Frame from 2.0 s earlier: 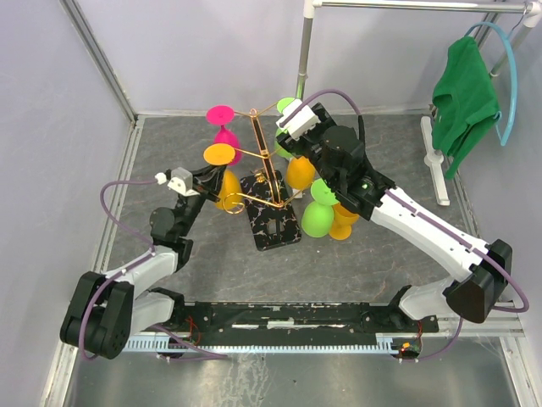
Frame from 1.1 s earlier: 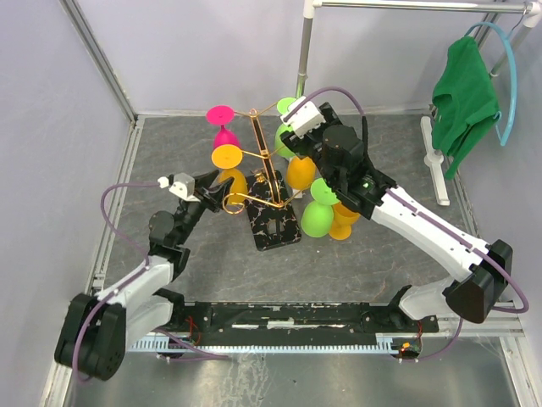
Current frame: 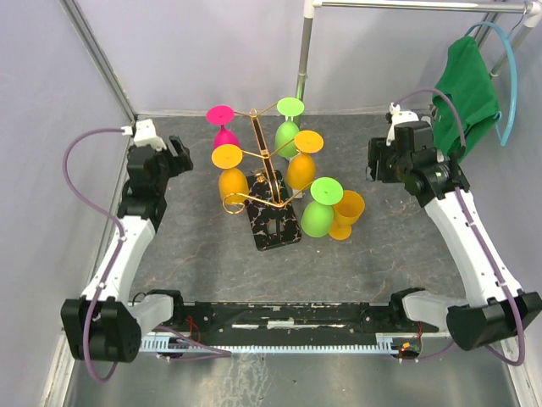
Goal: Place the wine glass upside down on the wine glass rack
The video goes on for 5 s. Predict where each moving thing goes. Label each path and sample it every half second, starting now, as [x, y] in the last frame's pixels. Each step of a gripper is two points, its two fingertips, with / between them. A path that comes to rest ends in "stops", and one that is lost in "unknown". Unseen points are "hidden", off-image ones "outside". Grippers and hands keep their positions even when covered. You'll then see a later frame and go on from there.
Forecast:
orange wine glass: [346, 214] [346, 214] [346, 213] [346, 207] [369, 155] [360, 78] [269, 79] [233, 87] [217, 98] [209, 104] [207, 108]
robot's left gripper: [161, 156]/[186, 149] [155, 141]/[181, 130] [154, 138]/[181, 127] [156, 129]/[182, 119] [153, 108]/[178, 93] [167, 109]/[182, 85] [176, 98]/[176, 68] [188, 107]/[183, 78] [196, 104]/[191, 78] [196, 98]/[193, 82] [196, 93]/[195, 89]
robot's right gripper: [368, 170]/[391, 169] [363, 204]/[383, 205] [356, 202]/[372, 203] [364, 203]/[364, 203] [390, 150]/[390, 150] [384, 70]/[384, 70] [296, 71]/[296, 71] [253, 81]/[253, 81] [235, 88]/[235, 88] [225, 97]/[225, 97] [224, 98]/[224, 98]

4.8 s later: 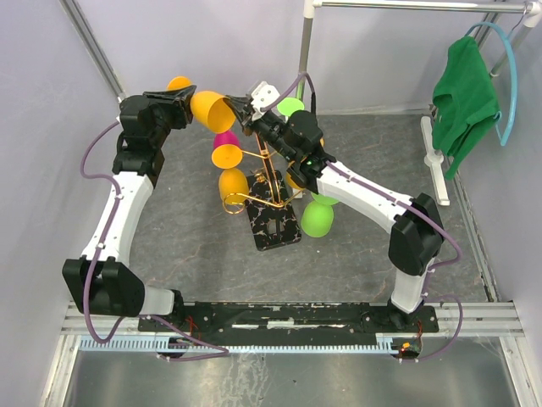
orange wine glass: [207, 108] [209, 108] [206, 99] [198, 90] [201, 120] [201, 166] [203, 201] [207, 216] [214, 219] [226, 218] [228, 217]
orange wine glass: [231, 176] [231, 176] [231, 176] [231, 176] [231, 176] [231, 176] [231, 176] [231, 176] [232, 175] [237, 176] [242, 184]
pink wine glass: [224, 136] [224, 136] [224, 136] [224, 136] [224, 136] [224, 136] [224, 136] [224, 136] [225, 136] [226, 138] [219, 147]
green wine glass: [320, 209] [320, 209] [320, 209] [320, 209] [320, 209] [320, 209] [320, 209] [320, 209] [323, 208] [330, 204] [335, 197]
robot's left gripper: [197, 95]/[196, 87] [197, 94]/[197, 90] [191, 81]/[190, 78] [178, 62]/[178, 60] [199, 80]/[200, 81] [208, 140]/[209, 143] [211, 178]/[212, 180] [217, 194]/[218, 196] [220, 195]/[222, 197] [250, 194]/[251, 196] [250, 193]/[251, 195]
robot's right gripper: [223, 98]/[223, 98] [224, 99]/[224, 98] [231, 117]/[242, 102] [269, 117]/[287, 101] [325, 96]/[347, 88] [326, 107]/[347, 100] [326, 110]/[348, 102] stops

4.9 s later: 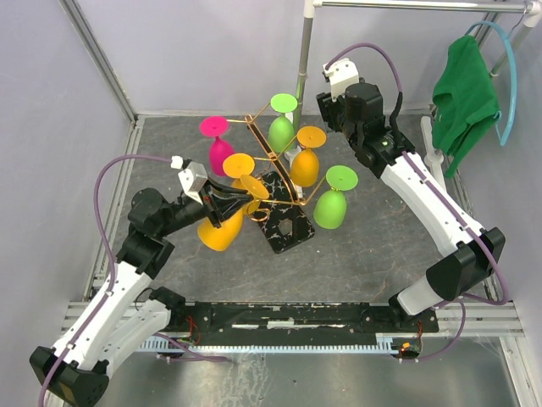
orange wine glass: [229, 216] [223, 220] [220, 222] [218, 226] [218, 226] [217, 226] [219, 225] [220, 224] [218, 225] [216, 226] [214, 227]
orange wine glass: [242, 184] [243, 184] [243, 184] [242, 184] [242, 184] [242, 184] [242, 184] [242, 184] [241, 183] [238, 180] [229, 170]
gold wine glass rack with black base: [278, 192] [278, 192] [278, 192] [278, 192] [278, 192] [278, 192] [278, 192] [278, 192] [277, 191] [275, 188] [265, 181]
pink wine glass: [219, 147] [219, 147] [219, 147] [219, 147] [219, 147] [219, 147] [219, 147] [219, 147] [217, 147] [213, 145] [207, 136]
green wine glass: [335, 198] [335, 196] [335, 195] [335, 195] [335, 195] [335, 195] [335, 195] [335, 195] [335, 192] [331, 187] [320, 180]
green wine glass: [282, 124] [282, 124] [282, 124] [282, 124] [282, 124] [282, 124] [282, 124] [282, 124] [280, 123] [275, 120] [268, 113]
orange wine glass: [307, 157] [307, 157] [307, 157] [307, 157] [307, 157] [307, 157] [307, 157] [307, 157] [305, 154] [301, 150] [291, 143]
robot's left gripper: [251, 193]/[252, 195] [244, 194]/[245, 196] [240, 196]/[241, 198] [240, 203]/[242, 204] [239, 202]/[240, 204] [238, 200]/[239, 202] [240, 200]/[241, 201] [238, 199]/[240, 201] stops
robot's right gripper: [329, 110]/[351, 102] [330, 111]/[351, 102] [330, 113]/[351, 104] [331, 116]/[353, 108] [311, 115]/[337, 101] [264, 121]/[289, 106] [243, 134]/[267, 120] [240, 139]/[263, 126] [236, 135]/[255, 125] [233, 127]/[249, 119] [226, 115]/[243, 108]

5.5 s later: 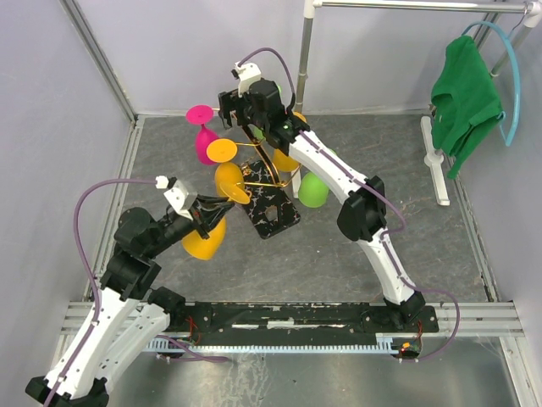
orange wine glass: [213, 228] [218, 226] [234, 226] [239, 223] [242, 221] [242, 219] [243, 214] [240, 209] [233, 206] stops
robot's left gripper: [233, 199]/[234, 201] [238, 203]/[239, 205] [244, 207]/[245, 209] [247, 204]/[249, 206] [250, 203]/[251, 205] [247, 202]/[248, 204] [247, 199]/[249, 201] [244, 191]/[245, 192] [231, 187]/[232, 188] [228, 190]/[229, 192] [233, 190]/[235, 191]
robot's right gripper: [221, 113]/[245, 103] [230, 118]/[255, 106] [239, 110]/[265, 96] [244, 119]/[270, 104] [248, 117]/[275, 102] [250, 120]/[276, 104] [251, 120]/[277, 105] [252, 119]/[278, 104] [253, 119]/[279, 103] [253, 120]/[279, 104] [254, 123]/[279, 108]

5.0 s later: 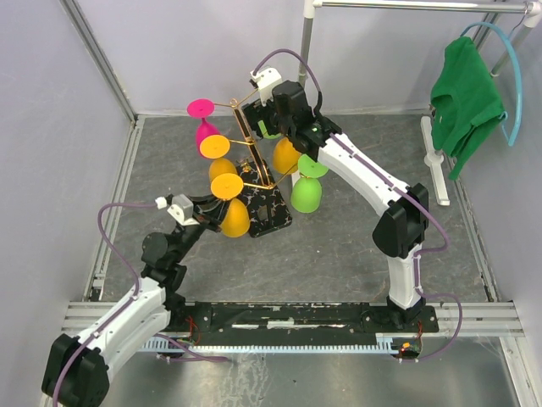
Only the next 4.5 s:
robot's left gripper: [234, 190]/[235, 191] [226, 195]/[228, 196] [237, 192]/[239, 194] [223, 195]/[240, 208] [205, 194]/[225, 203] [180, 186]/[202, 185] [168, 178]/[189, 174] [157, 134]/[187, 128] [153, 102]/[186, 98] [142, 92]/[175, 82]
robot's right gripper: [254, 123]/[279, 108] [254, 123]/[279, 108] [254, 123]/[279, 108] [254, 123]/[279, 108] [257, 122]/[282, 107] [269, 109]/[298, 94] [284, 104]/[315, 88] [323, 97]/[357, 84] [353, 108]/[385, 100] [354, 120]/[386, 114]

